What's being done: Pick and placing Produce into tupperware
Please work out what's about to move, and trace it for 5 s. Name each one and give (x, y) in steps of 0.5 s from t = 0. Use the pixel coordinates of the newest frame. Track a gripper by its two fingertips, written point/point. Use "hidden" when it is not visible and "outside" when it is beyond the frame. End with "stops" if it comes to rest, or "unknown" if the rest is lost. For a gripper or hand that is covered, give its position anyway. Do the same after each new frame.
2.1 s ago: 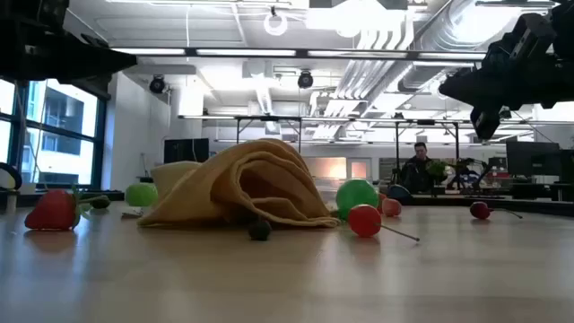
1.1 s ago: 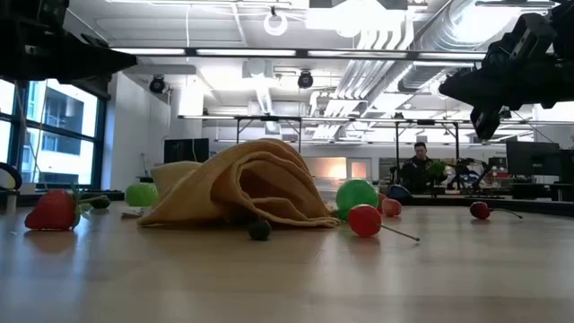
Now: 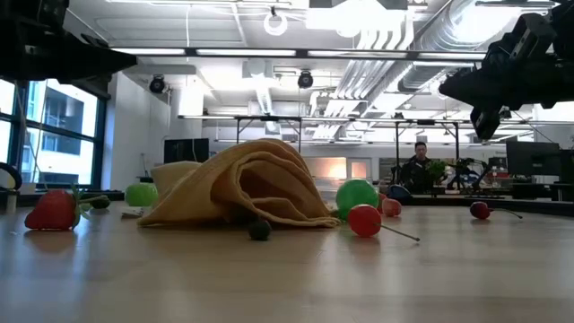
robot's left gripper: (139, 64)/(139, 64) (139, 64)/(139, 64) (139, 64)/(139, 64) (139, 64)/(139, 64) (139, 58)/(139, 58) outside (158, 16)/(158, 16) (182, 100)/(182, 100) (215, 154)/(208, 155) (238, 150)/(207, 154) (247, 189)/(215, 196)
robot's right gripper: (439, 92)/(439, 92) (439, 92)/(439, 92) (439, 92)/(439, 92) (438, 93)/(438, 93) (436, 77)/(436, 77) (454, 22)/(454, 22) (446, 27)/(446, 27) (425, 87)/(425, 87) (423, 98)/(423, 98) (431, 104)/(431, 108) (435, 109)/(435, 116)

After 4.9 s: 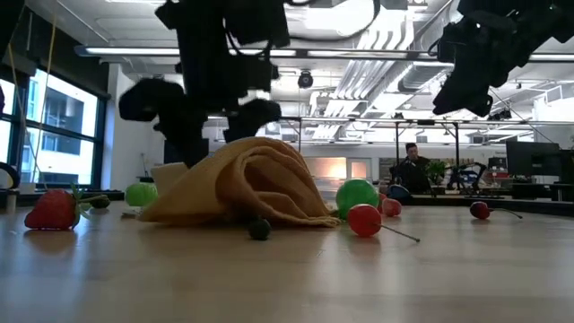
yellow cloth: (239, 186) (234, 187) (221, 188) (218, 188) (221, 160) (193, 145) (166, 131) (147, 153) (145, 176) stops
robot's left gripper: (245, 182)/(212, 188) (236, 209)/(210, 216) (207, 205)/(195, 209) (203, 196)/(201, 196) (210, 132)/(209, 132) (196, 85)/(196, 85) (166, 98)/(166, 98) (151, 130)/(151, 130) (151, 166)/(151, 166) (149, 165)/(149, 169) (149, 144)/(151, 152)
robot's right gripper: (434, 107)/(434, 114) (438, 112)/(439, 119) (441, 114)/(442, 121) stops

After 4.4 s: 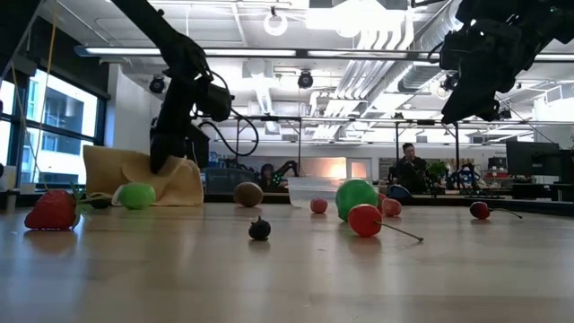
clear plastic container: (317, 192) (317, 192) (317, 192) (317, 192) (317, 192) (315, 192) (305, 193) (288, 193) (270, 193) (262, 193) (261, 193)
small pinkish-red fruit: (318, 205) (318, 205) (318, 205) (318, 205) (318, 205) (318, 206) (314, 206) (311, 207) (323, 210) (329, 211) (330, 211)
robot's left gripper: (150, 166)/(150, 168) (147, 154)/(147, 162) (217, 122)/(218, 122) (291, 113)/(290, 114) (308, 152)/(308, 152) (308, 175)/(308, 175) (282, 190)/(282, 190) (269, 196)/(268, 196) (258, 201)/(257, 201) (255, 202)/(254, 202) (263, 168)/(262, 168)

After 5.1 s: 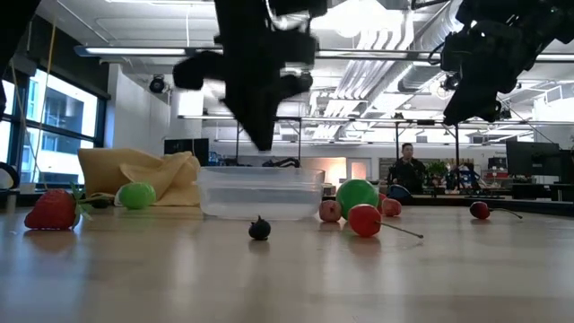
robot's left gripper: (266, 146)/(265, 146) (247, 44)/(246, 44) (201, 76)/(200, 76) (173, 86)/(173, 85) stops
robot's right gripper: (445, 117)/(446, 124) (447, 118)/(447, 125) (449, 119)/(449, 126) (441, 113)/(441, 121) (441, 114)/(441, 121) (441, 114)/(441, 121) (438, 117)/(440, 124) (462, 135)/(469, 146) (473, 172)/(478, 178) (479, 202)/(481, 203) (484, 223)/(481, 219)

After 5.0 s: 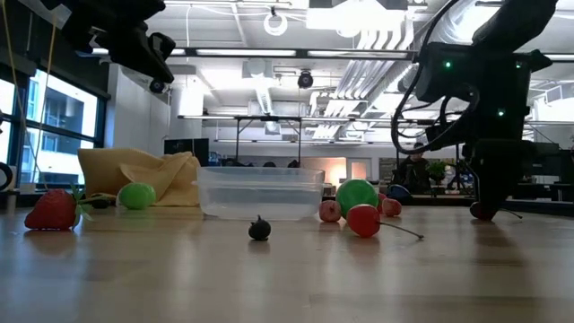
dark red cherry: (481, 211) (471, 205) (462, 198) (393, 188) (325, 177) (270, 171) (271, 182) (271, 193) (272, 202) stops
robot's right gripper: (484, 223)/(481, 219) (485, 225)/(481, 221) (461, 206)/(460, 205) (370, 109)/(370, 111) (298, 126)/(297, 128) (269, 188)/(268, 189) (272, 198)/(271, 199) (285, 189)/(282, 191) (352, 121)/(352, 124) (491, 97)/(492, 98) outside

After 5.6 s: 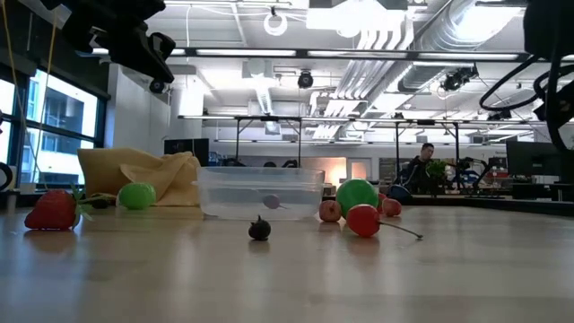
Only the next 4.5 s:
yellow lemon: hidden hidden hidden hidden hidden (553, 204) (550, 204) (547, 204) (544, 203) (526, 202)
robot's right gripper: outside outside outside outside outside outside (546, 206)/(546, 206) (562, 164)/(562, 164) outside (549, 210)/(549, 210)

